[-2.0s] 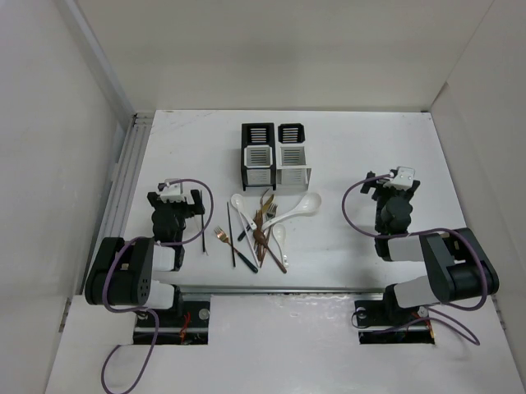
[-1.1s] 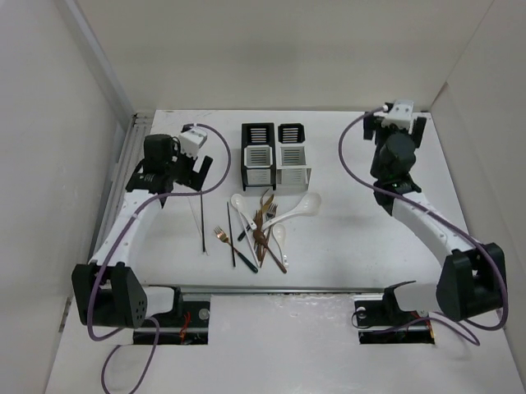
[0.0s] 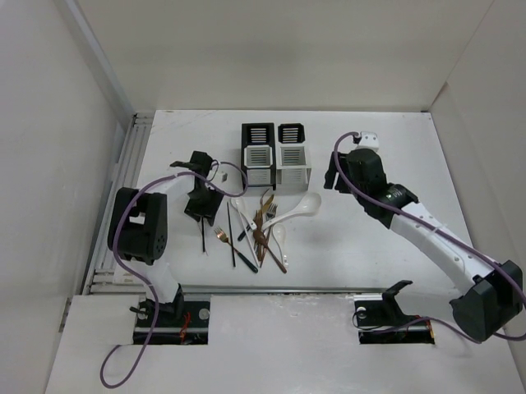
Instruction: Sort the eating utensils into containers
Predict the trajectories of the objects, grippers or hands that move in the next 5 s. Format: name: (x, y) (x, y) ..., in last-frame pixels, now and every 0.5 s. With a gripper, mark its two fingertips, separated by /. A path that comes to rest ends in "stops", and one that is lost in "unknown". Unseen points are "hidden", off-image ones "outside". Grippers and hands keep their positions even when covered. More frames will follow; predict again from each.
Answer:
black chopstick: (202, 222) (205, 221) (207, 220) (208, 205) (207, 170) (222, 126) (257, 92) (263, 109) (269, 123) stops
robot's left gripper: (201, 220)/(213, 224) (207, 221)/(213, 223) (208, 221)/(210, 221) (211, 210)/(212, 210) (207, 179)/(209, 179) (204, 95)/(206, 95) (255, 97)/(257, 97) (260, 118)/(262, 118) (250, 125)/(264, 130) (180, 163)/(197, 170) (176, 218)/(192, 229)
robot's right gripper: (327, 174)/(349, 176) (339, 174)/(362, 177) (352, 170)/(377, 174) (358, 164)/(383, 169) (359, 162)/(384, 168) (344, 150)/(369, 153) (322, 151)/(345, 150) (322, 147)/(345, 146) (323, 146)/(348, 145) (313, 160)/(342, 156) (304, 166)/(332, 160)

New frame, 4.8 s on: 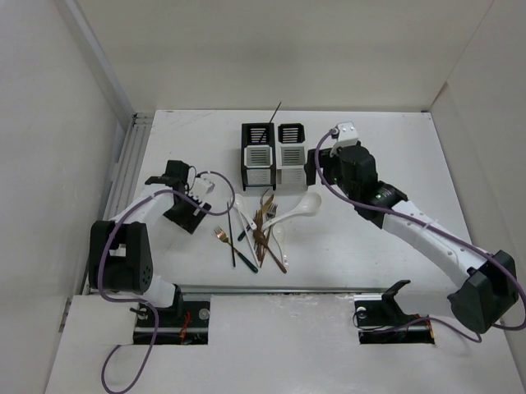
white chopstick: (189, 222) (187, 214) (184, 205) (190, 156) (250, 101) (259, 115) (267, 121) stops
robot's left gripper: (175, 219)/(193, 232) (184, 222)/(187, 223) (188, 214)/(190, 214) (192, 142)/(193, 142) (257, 93)/(259, 94) (262, 117)/(264, 118) (254, 124)/(269, 132) (214, 119)/(235, 123) (198, 162)/(219, 165) (191, 156)/(214, 158) (186, 157)/(208, 158)
robot's right gripper: (306, 165)/(333, 159) (307, 171)/(334, 165) (309, 172)/(337, 166) (311, 167)/(340, 162) (313, 162)/(342, 159) (313, 159)/(341, 156) (311, 159)/(340, 155) (307, 171)/(333, 175) (277, 238)/(296, 229) (275, 251)/(288, 244) (280, 245)/(284, 243)

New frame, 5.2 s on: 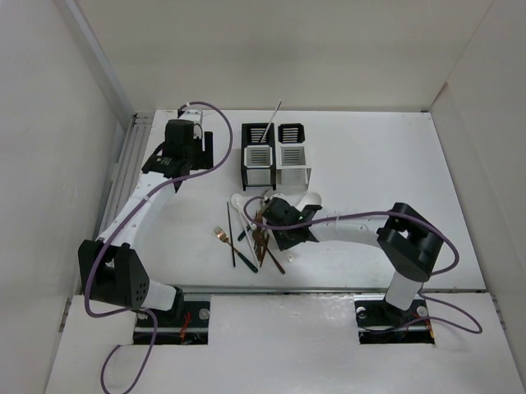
small white spoon: (283, 241) (293, 240) hidden hidden hidden hidden hidden (293, 134) stops
robot's left gripper: (185, 157)/(208, 158) (184, 157)/(207, 158) (179, 157)/(202, 157) (167, 161)/(189, 160) (168, 163)/(189, 162) (167, 163)/(189, 162) (166, 163)/(188, 161) (165, 158)/(187, 157) (167, 156)/(189, 155) stops
robot's right gripper: (281, 245)/(285, 243) (291, 231)/(295, 230) (302, 133)/(307, 133) (299, 116)/(303, 116) (291, 120)/(295, 120) (290, 128)/(294, 128) (283, 127)/(298, 127) (289, 116)/(316, 116) (315, 195)/(331, 197) (299, 199)/(313, 209) (286, 210)/(297, 223)

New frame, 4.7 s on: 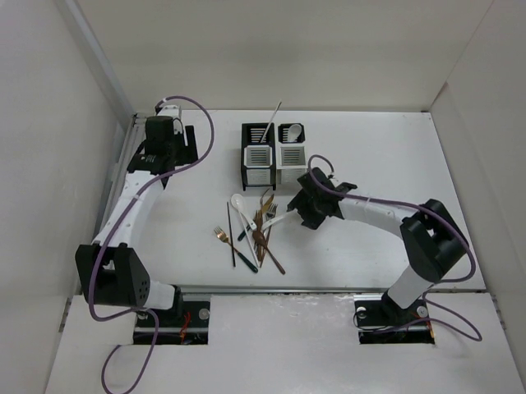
large white ladle spoon: (295, 210) (295, 210) (295, 210) (300, 204) (313, 188) (311, 112) (293, 103) (291, 106) (288, 124) (302, 134) hidden
brown wooden spoon: (268, 250) (268, 250) (268, 250) (274, 252) (291, 260) (296, 262) stops
silver fork: (266, 230) (266, 230) (266, 230) (272, 231) (287, 233) stops
copper chopstick: (268, 237) (268, 237) (268, 237) (273, 239) (287, 243) stops
robot's left gripper: (169, 154)/(192, 152) (168, 154)/(191, 153) (165, 154)/(189, 152) (164, 154)/(188, 152) (160, 155)/(184, 152) (158, 157)/(181, 154) (160, 148)/(181, 144) (158, 151)/(179, 148) (158, 151)/(179, 148) (152, 143)/(175, 139) (149, 142)/(172, 138)
robot's right gripper: (289, 210)/(302, 222) (284, 209)/(293, 221) (283, 213)/(285, 216) (295, 216)/(295, 217) (313, 200)/(313, 200) (305, 118)/(305, 118) (285, 112)/(285, 111) (285, 113)/(285, 112) (282, 126)/(290, 123) (294, 104)/(311, 100) (284, 119)/(308, 109)

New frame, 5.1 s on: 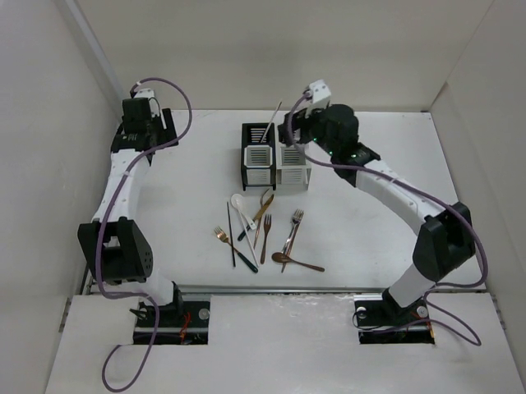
small white spoon: (242, 210) (242, 210) (242, 210) (243, 210) (245, 207) (247, 187) (259, 156) (272, 125) (283, 95) (269, 103) (281, 108)
robot's left gripper: (148, 141)/(172, 138) (142, 146)/(167, 142) (141, 146)/(166, 141) (141, 146)/(167, 142) (141, 148)/(167, 144) (141, 148)/(166, 144) (136, 153)/(161, 147) (132, 148)/(156, 142) (137, 144)/(160, 139) (140, 147)/(163, 142) (142, 147)/(164, 142)
robot's right gripper: (278, 126)/(301, 114) (244, 215)/(249, 210) (241, 209)/(248, 203) (243, 217)/(251, 208) (246, 214)/(247, 214) (247, 195)/(249, 193) (255, 150)/(258, 147) (287, 100)/(289, 99) (281, 102)/(284, 100) (268, 110)/(271, 109) (279, 115)/(281, 115)

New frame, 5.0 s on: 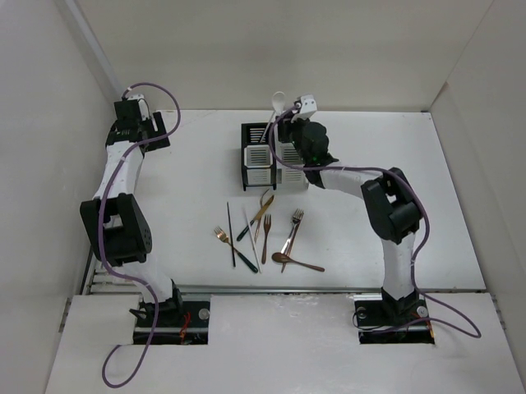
small white spoon: (280, 108) (290, 108) hidden hidden (286, 133) stops
robot's left gripper: (142, 147)/(164, 142) (142, 147)/(165, 142) (142, 147)/(165, 142) (143, 147)/(165, 141) (151, 145)/(174, 141) (191, 169)/(212, 173) (215, 191)/(233, 199) (219, 206)/(231, 211) (175, 180)/(190, 180) (170, 178)/(186, 178) (170, 178)/(186, 178)
robot's right gripper: (278, 116)/(281, 115) (288, 116)/(291, 116) (287, 121)/(291, 120) (277, 121)/(297, 120) (275, 105)/(303, 103) (274, 143)/(296, 134) (293, 206)/(299, 204) (278, 225)/(287, 220) (247, 238)/(253, 232) (246, 236)/(250, 231) (251, 236)/(257, 231)

